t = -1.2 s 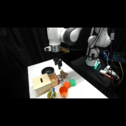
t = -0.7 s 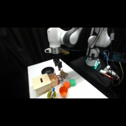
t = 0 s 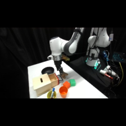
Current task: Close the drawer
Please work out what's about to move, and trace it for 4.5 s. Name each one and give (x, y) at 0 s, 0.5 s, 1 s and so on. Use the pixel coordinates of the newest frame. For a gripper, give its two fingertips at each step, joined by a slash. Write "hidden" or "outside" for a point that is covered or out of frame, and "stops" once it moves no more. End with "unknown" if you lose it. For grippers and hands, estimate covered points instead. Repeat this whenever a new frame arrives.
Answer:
wooden drawer with red front: (52, 81) (52, 81) (52, 81) (51, 81) (50, 82) (49, 82) (47, 83) (45, 84) (43, 85) (43, 85)
wooden box with slot: (42, 84) (42, 84) (42, 84) (41, 85) (40, 85) (39, 86) stops
gripper: (58, 70)/(61, 75) (60, 74)/(63, 79) (59, 76)/(62, 81) (57, 77)/(61, 82) (56, 78)/(60, 83) (55, 78)/(58, 83) (53, 78)/(56, 84) (51, 79)/(54, 85) (49, 81)/(52, 87) (48, 82)/(51, 88)

